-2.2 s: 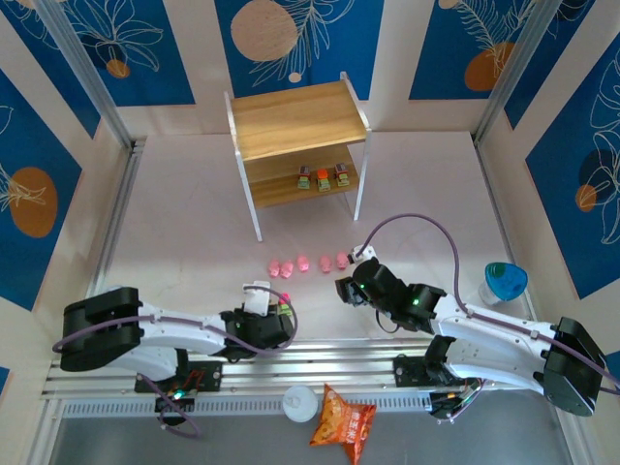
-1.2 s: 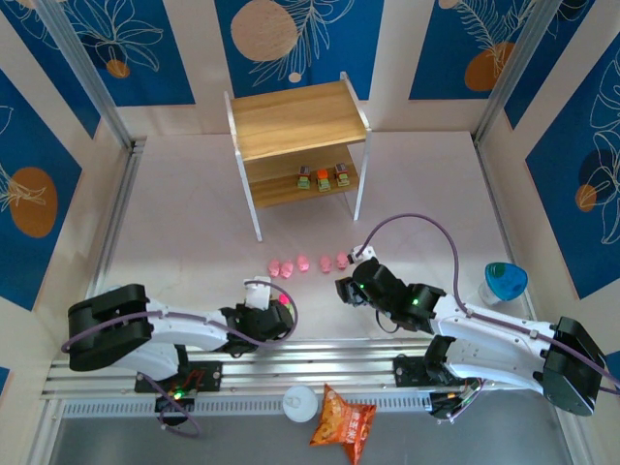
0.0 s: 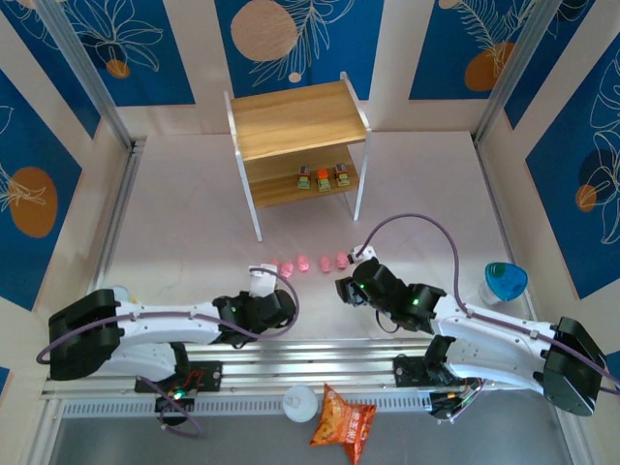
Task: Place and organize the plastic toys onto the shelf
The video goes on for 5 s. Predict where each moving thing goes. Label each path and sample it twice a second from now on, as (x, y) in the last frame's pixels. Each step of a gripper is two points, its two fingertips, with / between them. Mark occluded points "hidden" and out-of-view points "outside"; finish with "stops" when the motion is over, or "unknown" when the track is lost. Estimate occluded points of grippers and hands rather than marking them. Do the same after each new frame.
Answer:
robot's left gripper: (266, 289)/(274, 290) (271, 265)/(280, 266) (275, 245)/(284, 246) (280, 222)/(288, 223) (280, 201)/(289, 201) (280, 190)/(289, 190) (281, 186)/(290, 186) (281, 186)/(291, 186) (278, 187)/(294, 187) (280, 196)/(298, 196) (280, 225)/(298, 227)

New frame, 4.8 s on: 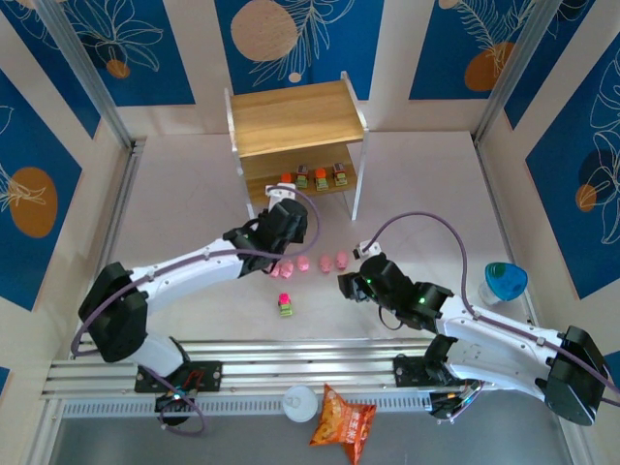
robot's left gripper: (281, 213)/(299, 214) (260, 243)/(280, 247) (233, 262)/(256, 265) (226, 272)/(250, 276) stops
robot's right gripper: (344, 275)/(364, 268) (335, 287)/(354, 277) (307, 301)/(327, 290) (285, 308)/(305, 298) (276, 309)/(298, 301) (281, 308)/(300, 302) (279, 306)/(296, 301) (280, 307)/(296, 302) (283, 305)/(295, 302) (285, 303)/(294, 301) (284, 288)/(293, 286)

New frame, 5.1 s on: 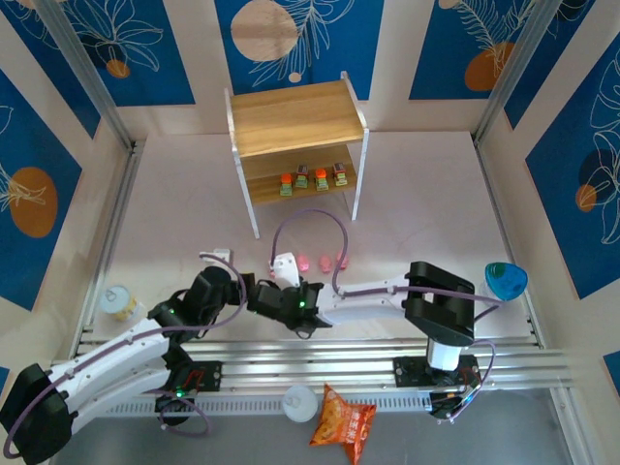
robot's left gripper: (222, 272)/(248, 274) (228, 273)/(254, 275) (227, 273)/(259, 276) (227, 273)/(259, 276) (226, 272)/(258, 275) (227, 272)/(259, 274) (227, 272)/(259, 274) (227, 271)/(259, 274) (229, 271)/(261, 274) (231, 271)/(262, 276) (248, 252)/(279, 258)
robot's right gripper: (283, 281)/(291, 279) (270, 238)/(278, 236) (265, 209)/(274, 207) (264, 196)/(272, 193) (265, 192)/(274, 189) (263, 192)/(274, 189) (260, 192)/(274, 188) (262, 191)/(276, 187) (276, 207)/(291, 202) (307, 228)/(322, 224) (325, 242)/(344, 238)

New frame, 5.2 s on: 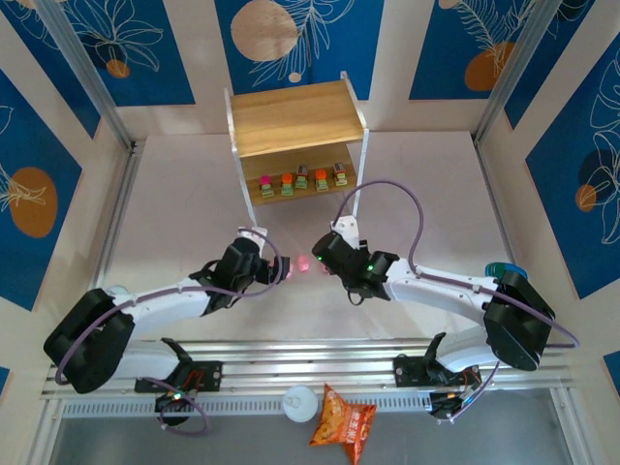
robot's right gripper: (334, 248)/(354, 244) (345, 256)/(365, 254) (344, 261)/(362, 260) (339, 261)/(358, 260) (338, 257)/(356, 256) (335, 257)/(353, 256) (338, 256)/(351, 256) (342, 254)/(352, 254) (349, 258)/(360, 258) stops

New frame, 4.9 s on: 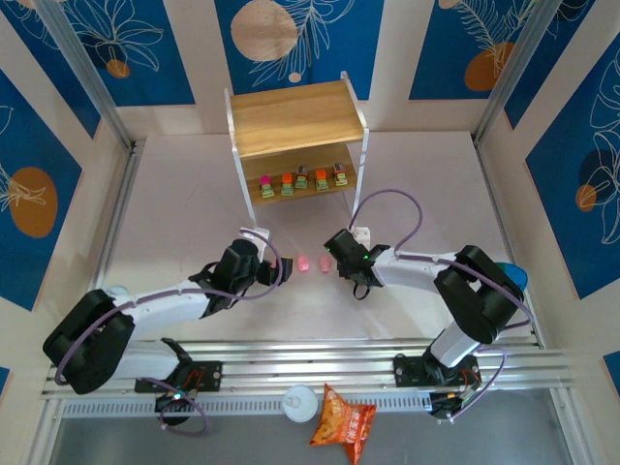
robot's right gripper: (349, 262)/(362, 262) (352, 261)/(362, 261) (351, 245)/(362, 245) (348, 227)/(359, 226) (343, 197)/(354, 195) (337, 158)/(349, 156) (330, 124)/(342, 122) (337, 117)/(349, 115) (336, 119)/(347, 117) (337, 119)/(350, 116) (336, 119)/(353, 115)

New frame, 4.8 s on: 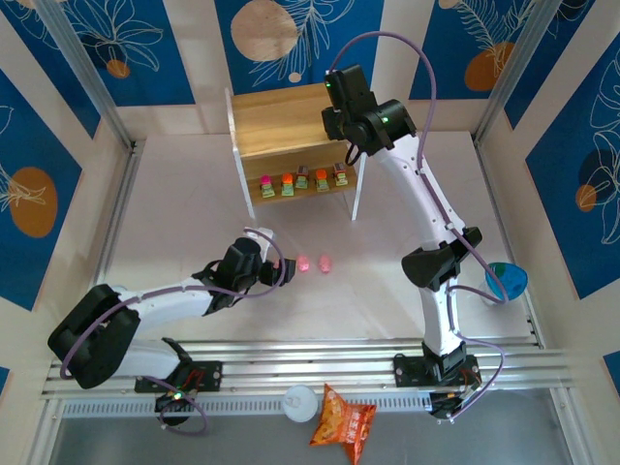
robot's left gripper: (263, 252)/(292, 261) (263, 252)/(292, 261) (259, 248)/(289, 256) (248, 242)/(279, 250) (246, 243)/(278, 250) (247, 245)/(278, 252) stops
robot's right gripper: (336, 119)/(353, 115) (334, 118)/(353, 113) (332, 126)/(353, 120) (330, 189)/(349, 183) (327, 232)/(345, 227) (324, 247)/(341, 243) (318, 254)/(336, 251) (316, 260)/(334, 257) (318, 264)/(334, 261) stops

